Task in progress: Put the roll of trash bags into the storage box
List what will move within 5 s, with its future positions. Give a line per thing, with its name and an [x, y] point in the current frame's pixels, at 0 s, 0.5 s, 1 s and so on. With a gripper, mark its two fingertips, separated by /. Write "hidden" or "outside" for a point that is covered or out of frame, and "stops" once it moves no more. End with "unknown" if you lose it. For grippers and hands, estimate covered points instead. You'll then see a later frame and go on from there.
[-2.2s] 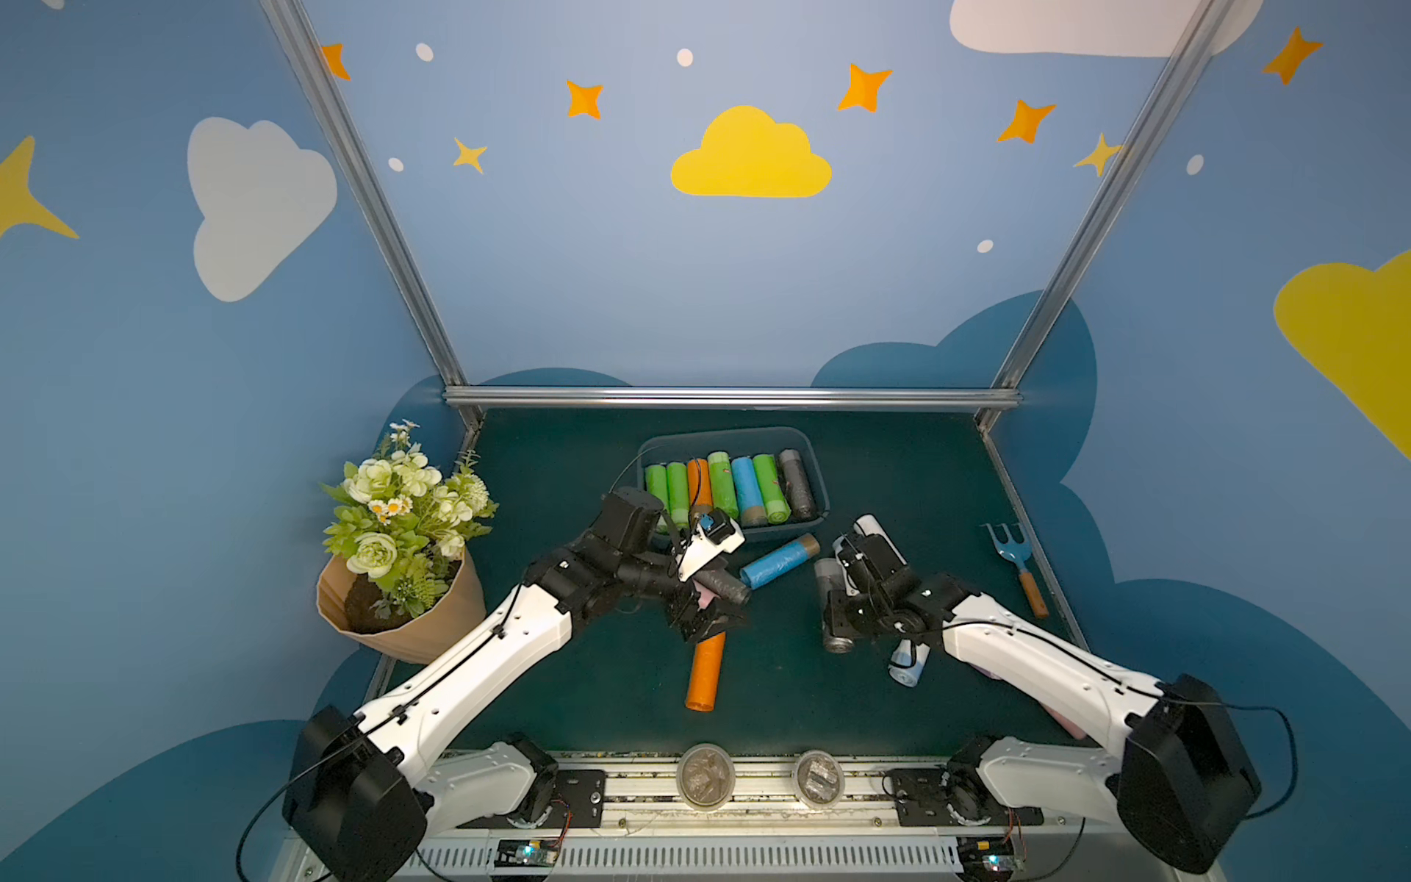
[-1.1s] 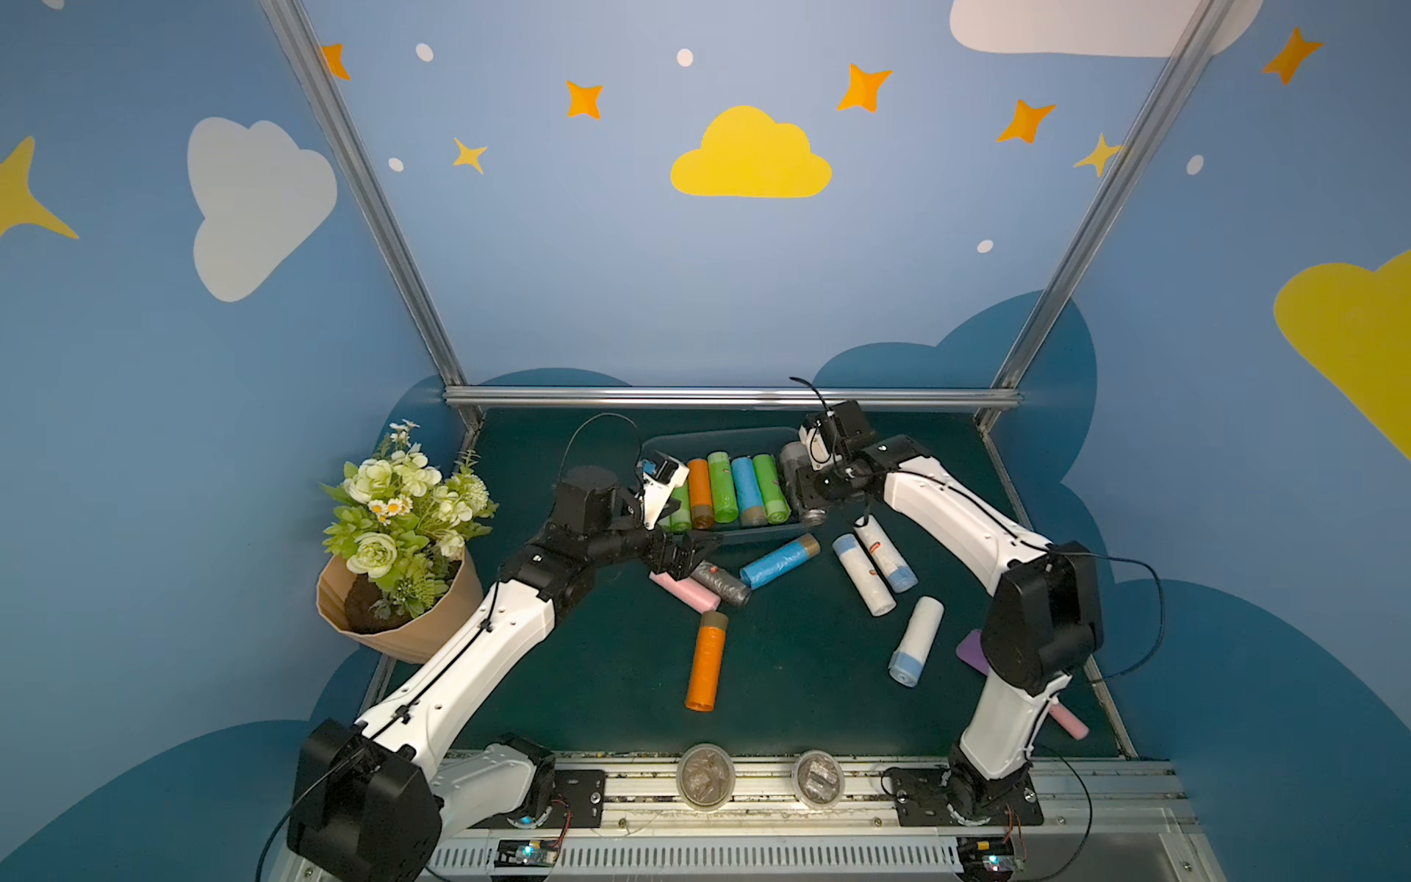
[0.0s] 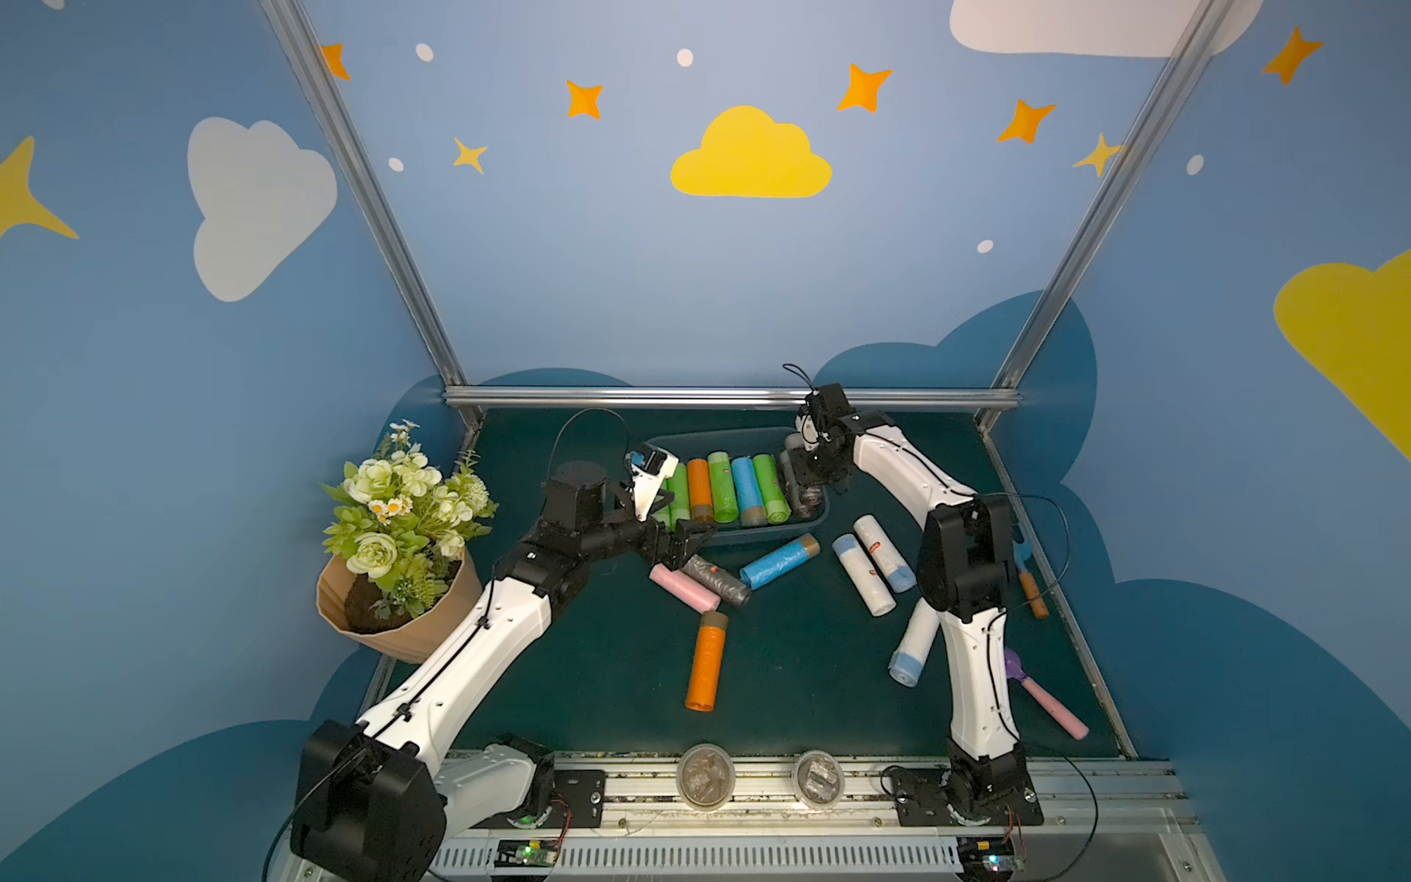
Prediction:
robot's left gripper: [678, 493]/[714, 528] [679, 494]/[715, 530] [682, 496]/[716, 531] [684, 498]/[717, 533] [683, 497]/[717, 532] [684, 499]/[731, 531] [692, 544]/[736, 579] [741, 527]/[775, 575] [737, 525]/[773, 574] [730, 525]/[767, 575] [710, 515]/[750, 563]
robot's right gripper: [800, 477]/[810, 475] [798, 477]/[810, 475] [794, 477]/[812, 475] [792, 478]/[814, 476] [813, 486]/[837, 483] [805, 550]/[838, 542] [858, 574]/[898, 569] [852, 581]/[884, 576] [843, 578]/[872, 573] [848, 576]/[863, 574] [848, 576]/[860, 574]

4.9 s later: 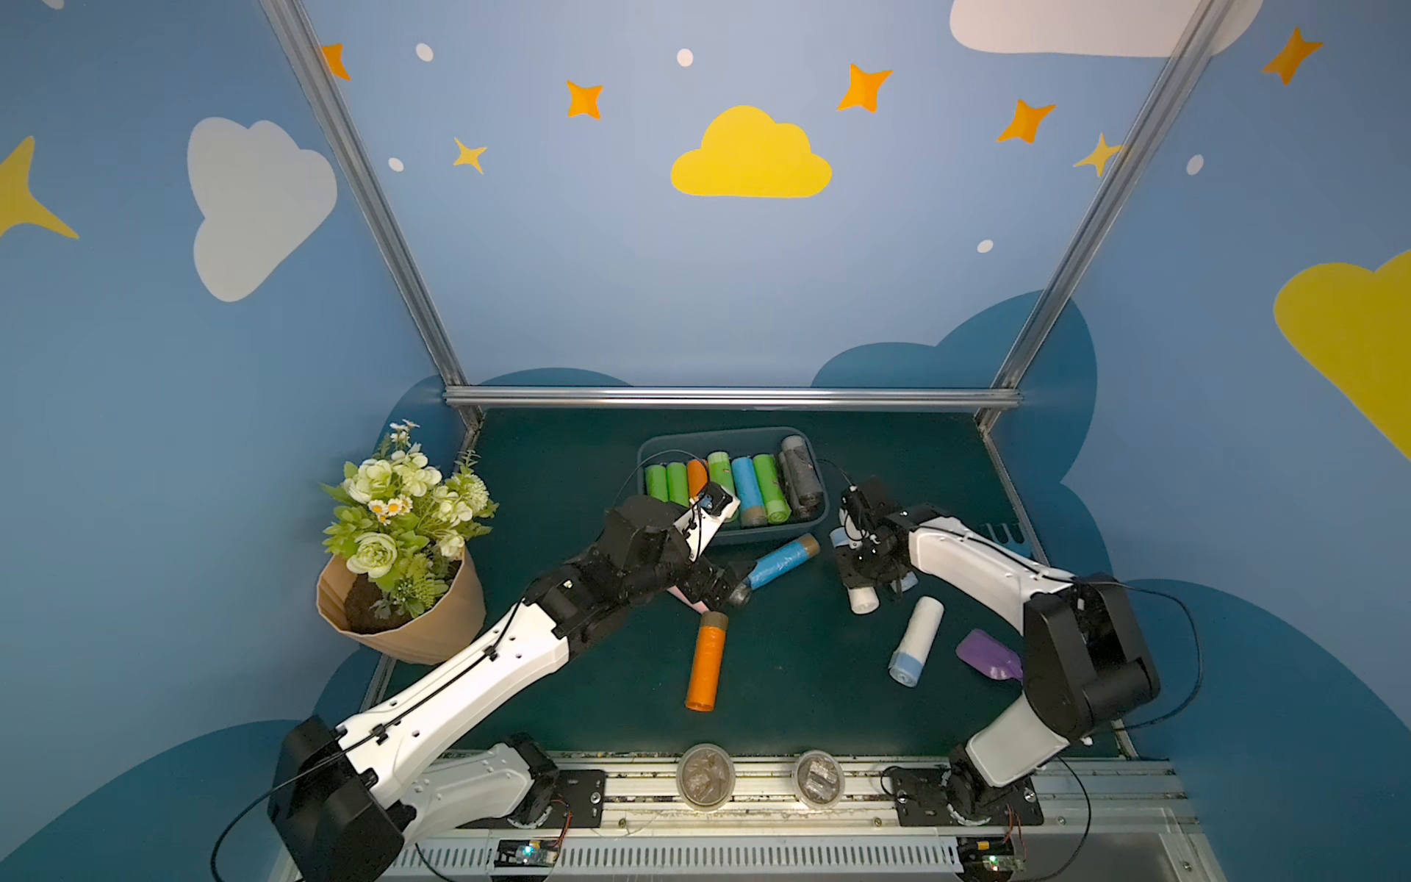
white trash bag roll with blue end: [853, 571] [840, 543] [807, 483] [783, 472] [778, 465] [780, 477] stops
robot's left gripper: [712, 515]/[752, 564] [700, 510]/[741, 558] [687, 497]/[731, 541] [675, 481]/[720, 519] [678, 485]/[721, 522] [678, 486]/[721, 523] [680, 487]/[722, 524] [681, 489]/[723, 525] [682, 489]/[724, 526] [683, 490]/[725, 526] [722, 526]/[759, 569]
robot's right gripper: [847, 577]/[860, 575] [839, 543]/[849, 541] [802, 493]/[812, 491] [776, 478]/[786, 477] [772, 472]/[782, 471] [779, 482]/[788, 480] [775, 482]/[788, 480] [772, 483]/[789, 481] [771, 481]/[790, 479] [782, 472]/[802, 469] [840, 487]/[866, 487]

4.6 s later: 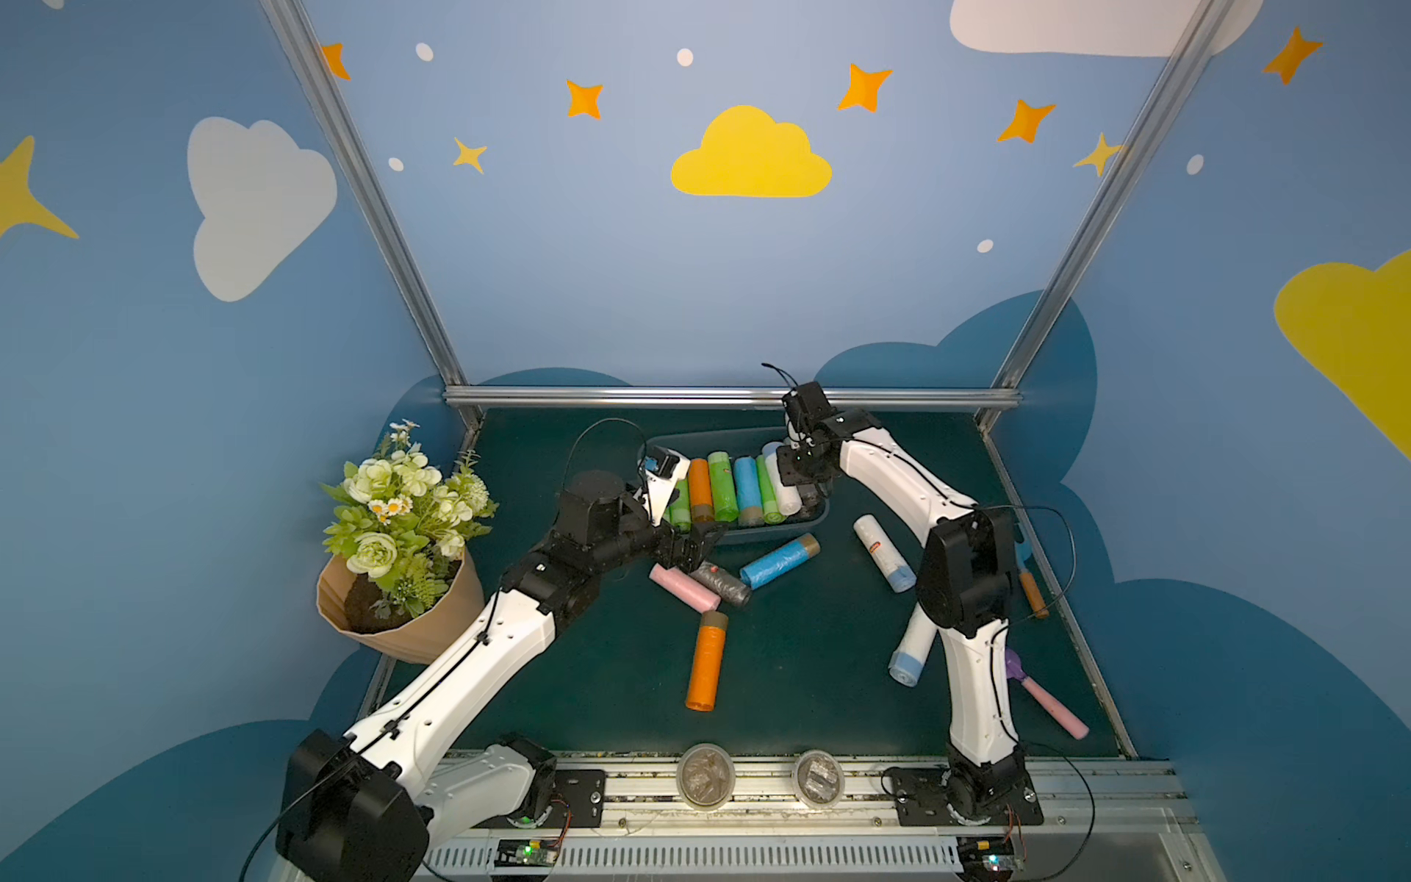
white trash bag roll with blue end and red mark: [884, 553] [884, 553] [884, 553] [881, 554] [873, 557] [858, 547] [825, 518] [792, 490] [768, 473] stops
robot's left gripper: [683, 490]/[725, 526] [727, 530]/[763, 575] [747, 548]/[779, 598] [751, 546]/[783, 596] [750, 546]/[782, 596] [722, 521]/[758, 562] [696, 494]/[737, 527] [686, 490]/[728, 522] [666, 477]/[711, 501] stops
robot's right gripper: [785, 473]/[806, 471] [857, 498]/[884, 500] [874, 534]/[909, 540] [868, 554]/[897, 557] [868, 559]/[883, 559] [854, 557]/[868, 557] [834, 529]/[848, 528] [788, 490]/[801, 490] [753, 470]/[765, 469] [755, 483]/[767, 483] [755, 483]/[768, 483]

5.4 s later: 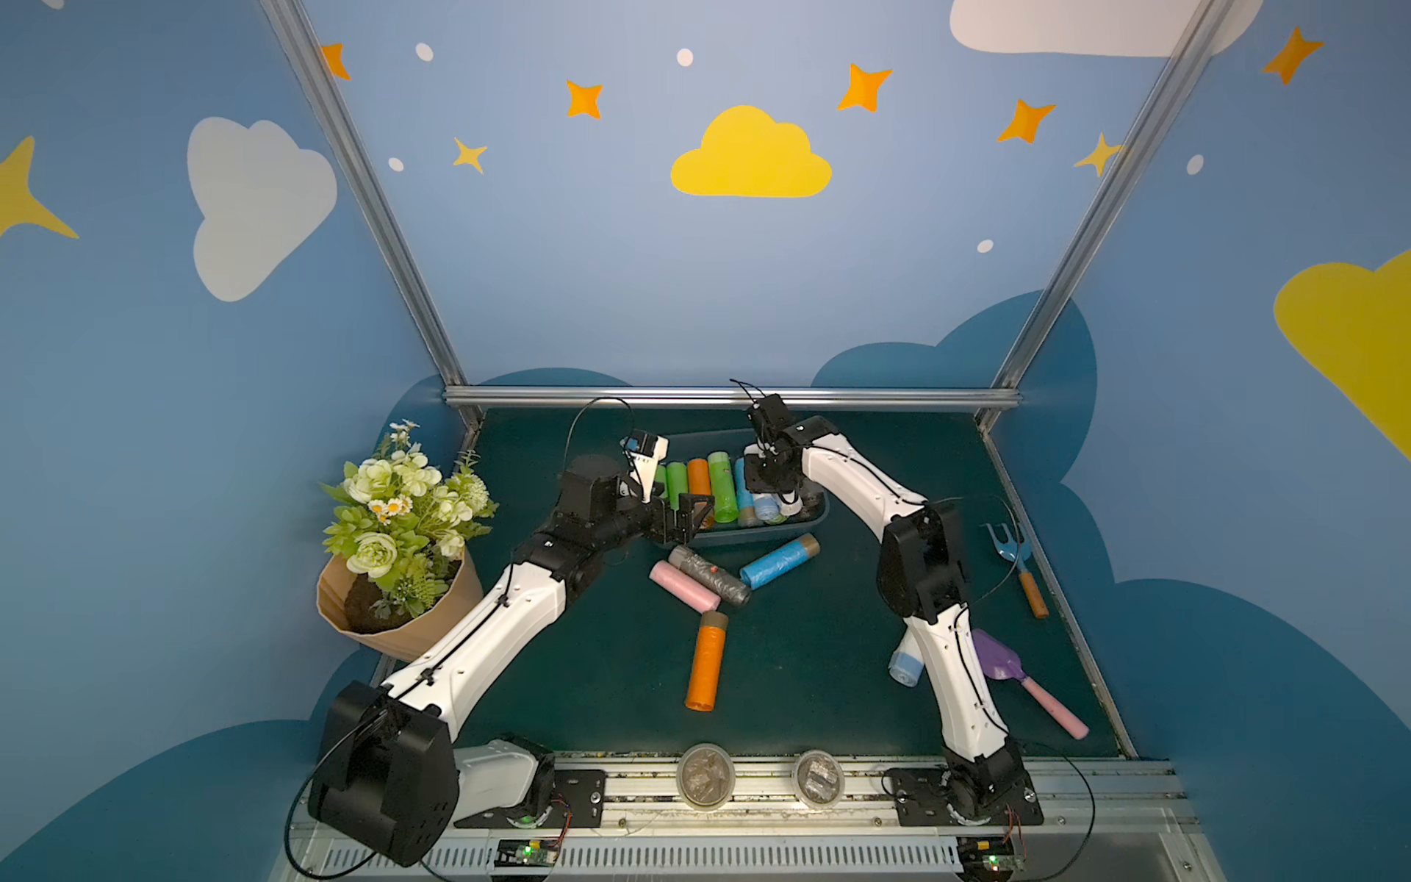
white trash bag roll with blue end: [915, 639] [915, 639] [915, 639] [915, 639] [915, 639] [915, 639] [914, 639] [912, 638] [918, 640] [915, 634] [867, 573]
robot's left gripper: [667, 482]/[711, 501] [667, 485]/[711, 504] [667, 486]/[711, 505] [671, 489]/[714, 508] [696, 501]/[738, 525] [741, 531]/[779, 571] [765, 564]/[797, 618] [764, 567]/[795, 624] [762, 568]/[792, 625] [759, 567]/[790, 624] [695, 504]/[740, 542]
robot's right gripper: [753, 484]/[769, 484] [751, 484]/[770, 484] [749, 485]/[771, 485] [754, 470]/[777, 470] [816, 508]/[843, 510] [899, 599]/[932, 610] [926, 633]/[959, 649] [918, 631]/[946, 647] [911, 632]/[937, 647] [909, 641]/[926, 650] [863, 576]/[879, 578]

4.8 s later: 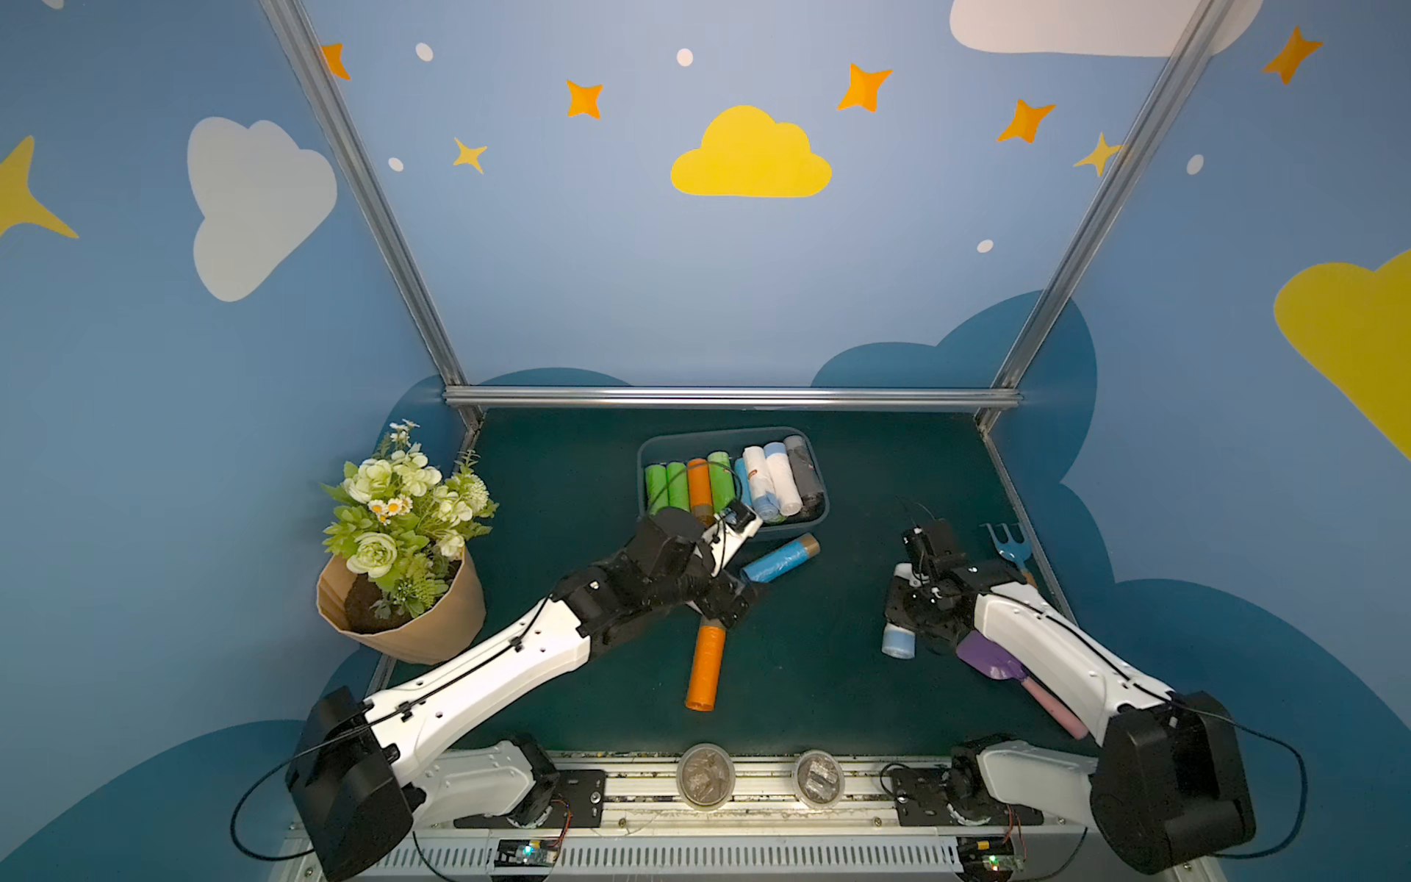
white trash bag roll with blue end: [902, 611] [816, 516] [757, 473] [742, 472] [739, 479] stops
robot's left gripper: [732, 539]/[770, 588] [679, 495]/[725, 528] [672, 491]/[717, 519] [661, 484]/[706, 508] [662, 483]/[706, 507] [663, 484]/[707, 506] [664, 484]/[707, 507] [659, 482]/[703, 504] [651, 479]/[695, 498] stops
robot's right gripper: [891, 613]/[908, 619] [804, 524]/[819, 524] [743, 481]/[756, 480] [729, 480]/[742, 479] [728, 483]/[740, 482] [731, 483]/[743, 482] [729, 484]/[745, 483] [728, 484]/[745, 483] [728, 483]/[747, 482] [728, 475]/[747, 473] [729, 470]/[748, 469]

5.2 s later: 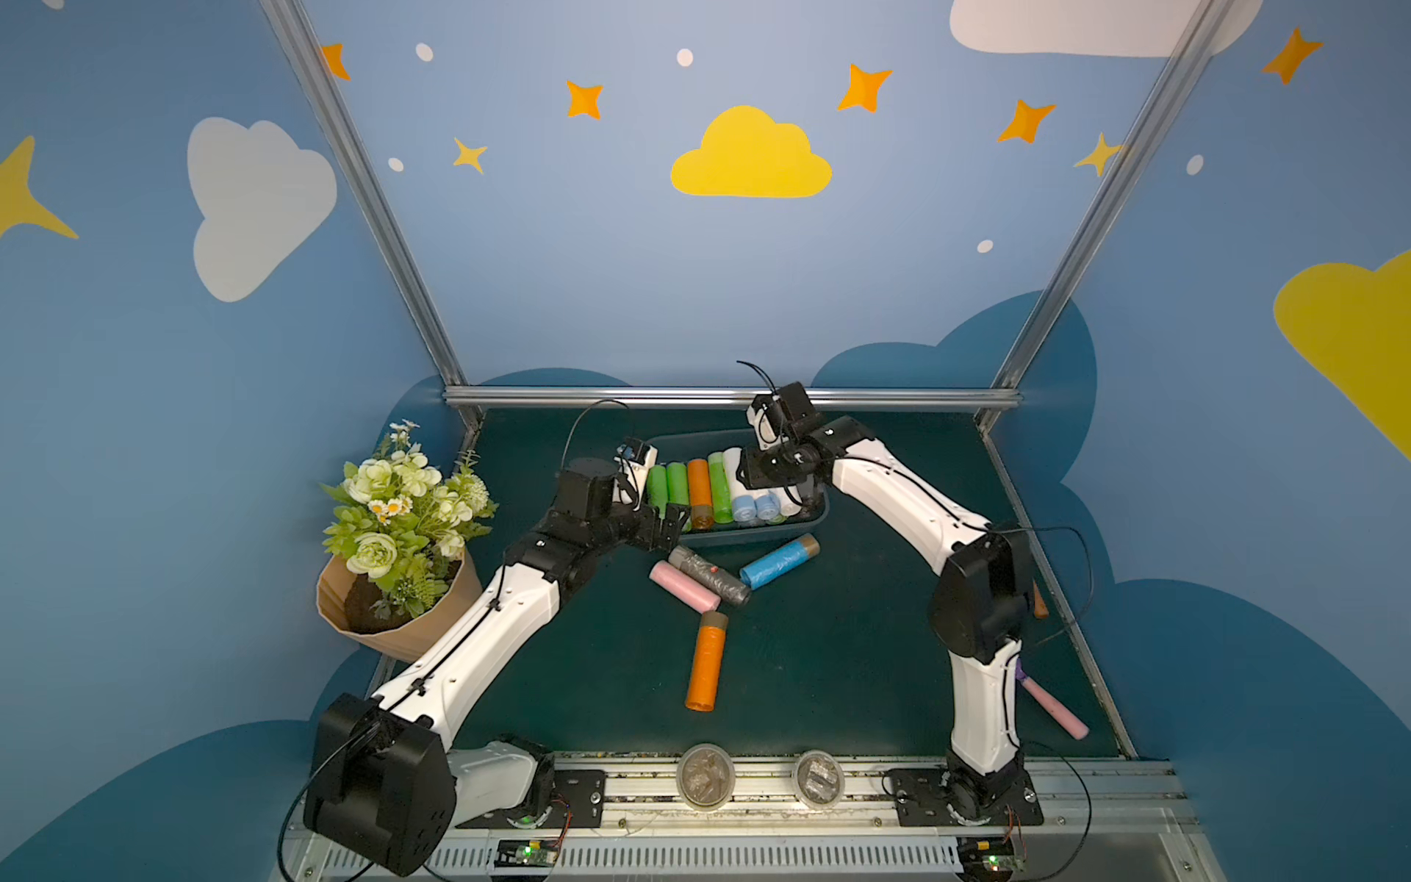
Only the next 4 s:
orange trash bag roll: [705, 661] [705, 661] [705, 661] [707, 662] [713, 665] [703, 593] [698, 517] [714, 484] [713, 481]
robot's left gripper: [640, 489]/[688, 511] [665, 520]/[715, 534] [676, 632]/[718, 642] [692, 647]/[727, 655] [708, 652]/[729, 658] [705, 621]/[724, 627] [692, 502]/[710, 499] [706, 479]/[723, 477] [706, 472]/[722, 470]
robot's right gripper: [738, 475]/[758, 473] [765, 527]/[800, 517] [780, 616]/[820, 596] [784, 661]/[824, 643] [792, 658]/[834, 644] [792, 626]/[833, 613] [759, 567]/[792, 551] stops

